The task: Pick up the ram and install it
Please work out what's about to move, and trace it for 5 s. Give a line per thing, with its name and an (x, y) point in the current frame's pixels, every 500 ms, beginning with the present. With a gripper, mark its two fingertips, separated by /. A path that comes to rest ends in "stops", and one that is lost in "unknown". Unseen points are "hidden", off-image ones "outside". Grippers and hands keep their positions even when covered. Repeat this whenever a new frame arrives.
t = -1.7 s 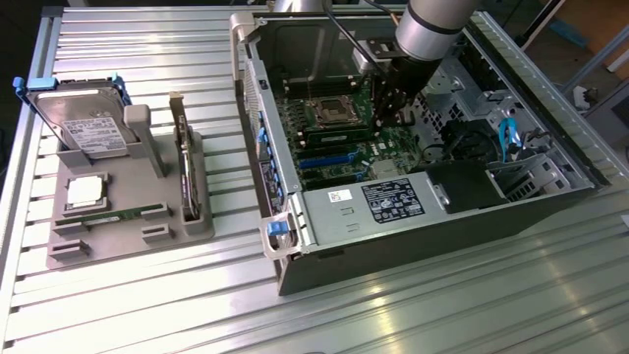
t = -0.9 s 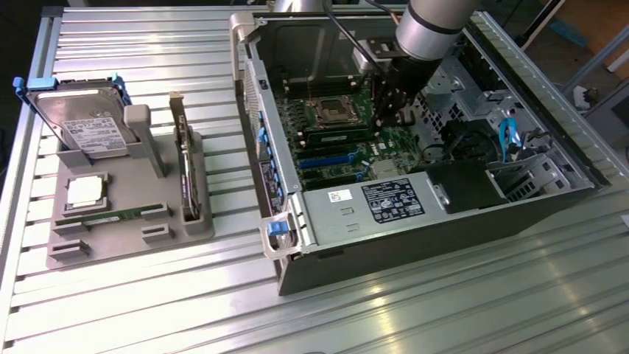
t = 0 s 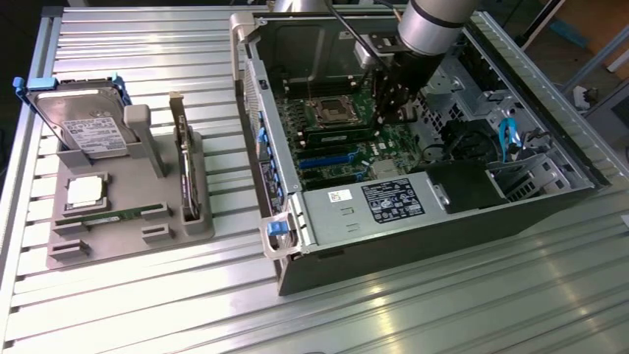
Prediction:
gripper: (377, 120)/(377, 120) (378, 119)/(378, 119) (378, 119)/(378, 119) (373, 119)/(373, 119) (358, 121)/(358, 121) (346, 123)/(346, 123) (338, 124)/(338, 124) stops

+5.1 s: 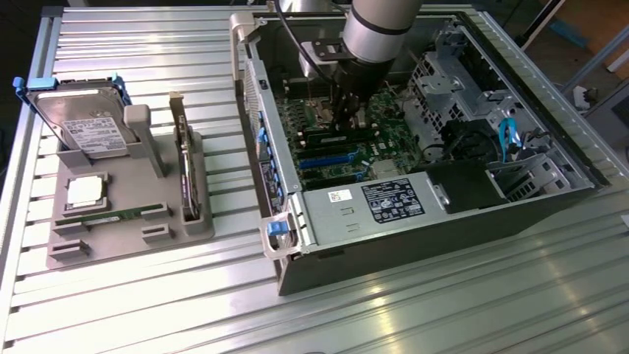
gripper: (337, 128)/(337, 128) (337, 128)/(337, 129) (337, 128)/(337, 129) (337, 128)/(337, 128) (337, 128)/(337, 128) (338, 126)/(338, 126) (338, 123)/(338, 124) (337, 123)/(337, 124) (330, 124)/(330, 125) (321, 126)/(321, 126) (319, 126)/(319, 126)

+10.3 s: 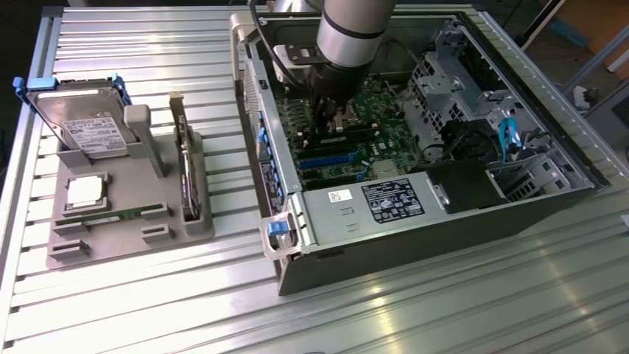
gripper: (318, 132)/(318, 132) (318, 132)/(318, 133) (318, 131)/(318, 131) (319, 128)/(319, 129) (320, 126)/(320, 126) (320, 125)/(320, 126) (320, 125)/(320, 126) (320, 125)/(320, 125) (320, 121)/(321, 121) (321, 116)/(321, 116) (322, 109)/(322, 110)

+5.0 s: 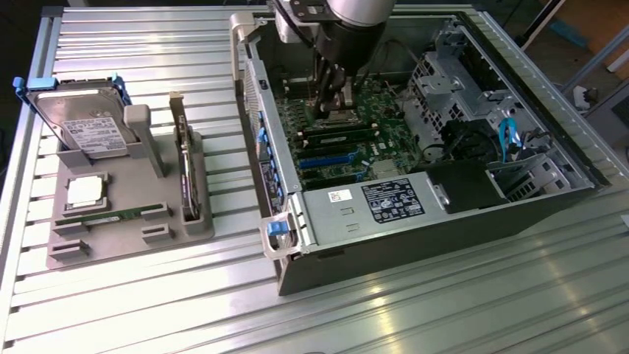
gripper: (322, 109)/(322, 110) (323, 104)/(323, 104) (324, 99)/(324, 99) (324, 98)/(324, 98) (330, 97)/(330, 97) (343, 95)/(343, 96) (350, 94)/(350, 95) stops

